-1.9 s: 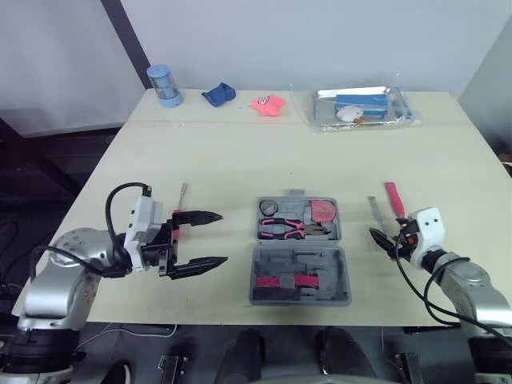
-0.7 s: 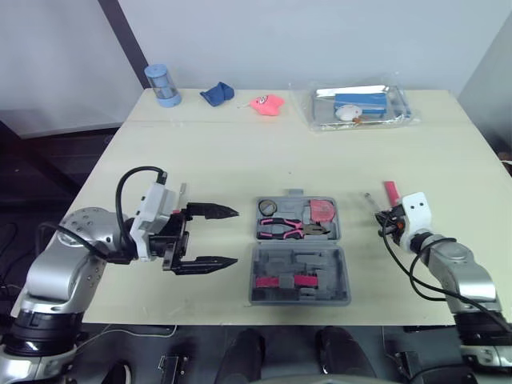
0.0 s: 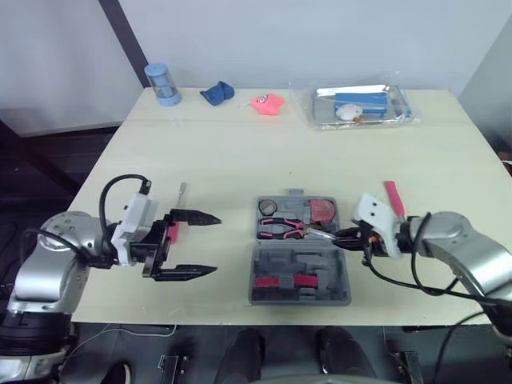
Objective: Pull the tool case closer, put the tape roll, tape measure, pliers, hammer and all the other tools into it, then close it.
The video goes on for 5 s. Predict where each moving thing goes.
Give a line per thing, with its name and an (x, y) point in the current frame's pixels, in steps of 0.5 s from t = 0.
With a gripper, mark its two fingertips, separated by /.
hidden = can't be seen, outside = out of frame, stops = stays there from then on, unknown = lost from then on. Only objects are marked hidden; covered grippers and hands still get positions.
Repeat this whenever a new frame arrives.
clear tester screwdriver: (330, 237) (312, 242) (293, 248) (286, 249) stops
left gripper: (222, 222)/(218, 269) (215, 226)/(211, 273) (208, 230)/(204, 277) (206, 231)/(202, 278) (207, 231)/(203, 278) (208, 231)/(204, 277) (209, 230)/(205, 276) (202, 229)/(204, 271) (190, 227)/(201, 261) (162, 240)/(184, 263) (127, 264)/(156, 275)
right gripper: (332, 241)/(334, 234) (311, 246)/(313, 239) (291, 250)/(292, 245) (283, 252)/(284, 246) (279, 253)/(281, 246) (282, 246)/(284, 241) (283, 245)/(284, 241) (299, 243)/(300, 240) (327, 236)/(328, 232) (375, 248)/(384, 242) (429, 276)/(453, 267)

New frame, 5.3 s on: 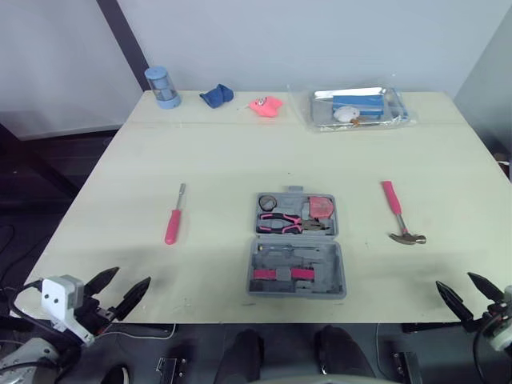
left gripper: (120, 267)/(150, 277) (161, 245)/(183, 268) (204, 222)/(217, 260) (224, 219)/(229, 263) (230, 214)/(232, 261) (231, 214)/(232, 262) (230, 217)/(230, 265) (230, 216)/(230, 265) (229, 216)/(229, 265) (236, 214)/(234, 265) (239, 212)/(237, 263)
right gripper: (436, 281)/(467, 272) (418, 253)/(449, 245) (399, 224)/(429, 217) (396, 226)/(423, 220) (397, 226)/(414, 221) (400, 226)/(409, 222) (402, 226)/(410, 222) (399, 224)/(408, 221) (396, 223)/(405, 220) (399, 229)/(408, 226) (398, 235)/(409, 231)

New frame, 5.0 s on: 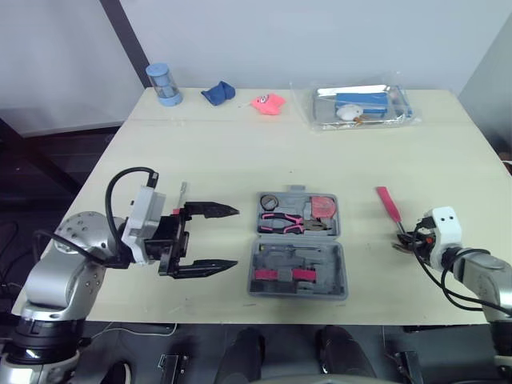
pink-handled hammer: (398, 220) (396, 222) (391, 222) (373, 227) (319, 253) (305, 262) (297, 262) (293, 262) stops
left gripper: (239, 212)/(238, 262) (241, 210)/(239, 261) (237, 212)/(235, 262) (230, 217)/(226, 267) (214, 230)/(208, 278) (209, 233)/(201, 282) stops
right gripper: (398, 235)/(410, 231) (398, 234)/(406, 231) (398, 234)/(404, 229) (387, 237)/(390, 230) (336, 256)/(338, 248) (320, 263)/(321, 257) (313, 264)/(313, 257) (307, 263)/(308, 257) (303, 260)/(304, 254) (300, 258)/(301, 251) (294, 257)/(295, 251)

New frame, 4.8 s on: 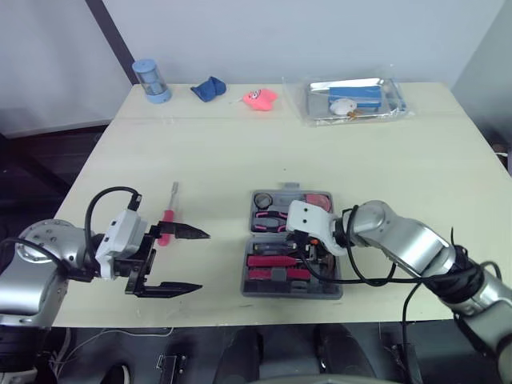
left gripper: (210, 237)/(202, 286) (211, 236)/(204, 284) (207, 228)/(207, 273) (182, 230)/(196, 260) (131, 255)/(160, 267) (117, 245)/(149, 247) (137, 219)/(169, 218) (158, 214)/(188, 212) (166, 214)/(192, 212) (169, 215)/(178, 214) (166, 222)/(175, 223)
right gripper: (298, 256)/(299, 250) (288, 258)/(289, 253) (292, 241)/(293, 236) (351, 234)/(353, 230) (415, 267)/(443, 251) (411, 265)/(434, 245) (374, 253)/(387, 218) (355, 250)/(363, 208) (351, 250)/(359, 207) (352, 252)/(359, 208) (355, 260)/(358, 214)

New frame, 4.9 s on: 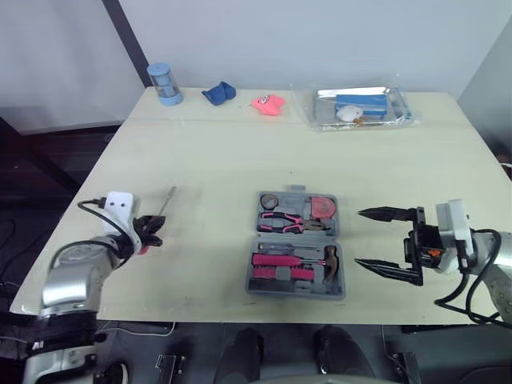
pink-handled screwdriver: (155, 223) (204, 240) (252, 258) (276, 278) (286, 280) (290, 283) (290, 285) stops
left gripper: (155, 218)/(165, 218) (209, 234)/(216, 242) (262, 250)/(266, 266) (277, 274)/(280, 284) (289, 279)/(291, 286) (294, 281)/(296, 289) (298, 276)/(299, 282) (301, 270)/(302, 275) (303, 269)/(303, 272) (297, 280)/(297, 283) (283, 273)/(283, 276)
right gripper: (354, 259)/(358, 213) (358, 264)/(360, 218) (361, 270)/(362, 223) (379, 290)/(378, 242) (382, 288)/(382, 240) (380, 290)/(381, 242) (379, 290)/(381, 242) (379, 290)/(380, 242) (378, 290)/(380, 242) (378, 289)/(380, 242) (373, 279)/(375, 240)

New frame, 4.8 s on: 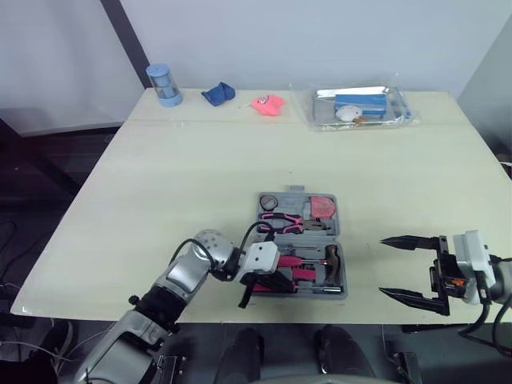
grey tool case: (298, 246) (298, 246) (298, 246) (298, 246) (298, 246) (298, 246) (298, 254) (302, 262) stops
clear tester screwdriver: (289, 248) (289, 248) (289, 248) (289, 248) (289, 248) (289, 248) (289, 255) (293, 265) stops
pink-handled hammer: (298, 262) (298, 262) (298, 262) (298, 262) (298, 262) (298, 262) (298, 271) (303, 279) stops
pink-handled screwdriver: (290, 287) (291, 287) (291, 287) (291, 287) (290, 287) (290, 287) (291, 298) (298, 308) stops
left gripper: (293, 287)/(293, 290) (267, 252)/(267, 255) (244, 226)/(244, 228) (236, 234)/(236, 236) (248, 239)/(248, 241) (257, 236)/(257, 238) (261, 242)/(261, 244) (263, 252)/(263, 254) (263, 252)/(263, 254) (259, 250)/(259, 253) (258, 259)/(258, 262)
right gripper: (378, 289)/(380, 242) (365, 265)/(368, 238) (351, 245)/(355, 235) (338, 241)/(338, 239) (335, 241)/(335, 238) (332, 240)/(332, 238) (335, 250)/(335, 247) (339, 254)/(339, 252) (339, 255)/(339, 253) (346, 254)/(346, 251) (349, 243)/(350, 240)

